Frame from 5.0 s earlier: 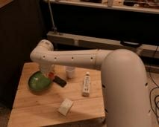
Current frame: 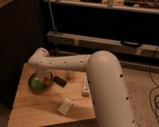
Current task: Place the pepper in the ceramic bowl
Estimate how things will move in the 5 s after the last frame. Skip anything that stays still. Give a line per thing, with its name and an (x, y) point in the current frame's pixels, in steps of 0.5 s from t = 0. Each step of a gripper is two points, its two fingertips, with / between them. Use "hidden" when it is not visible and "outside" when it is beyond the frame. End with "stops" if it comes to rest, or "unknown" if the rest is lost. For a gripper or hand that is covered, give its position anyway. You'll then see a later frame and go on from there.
robot's right gripper: (46, 79)/(43, 81) (46, 79)/(43, 81) (46, 80)/(43, 81) (46, 80)/(43, 81) (46, 80)/(43, 82) (48, 79)/(42, 83) (48, 79)/(41, 84) (48, 79)/(41, 84) (47, 80)/(42, 83) stops

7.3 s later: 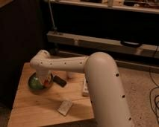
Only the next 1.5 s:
robot's right gripper: (48, 80)/(41, 85) (48, 81)/(41, 85) (49, 79)/(38, 86) (48, 78)/(36, 87)

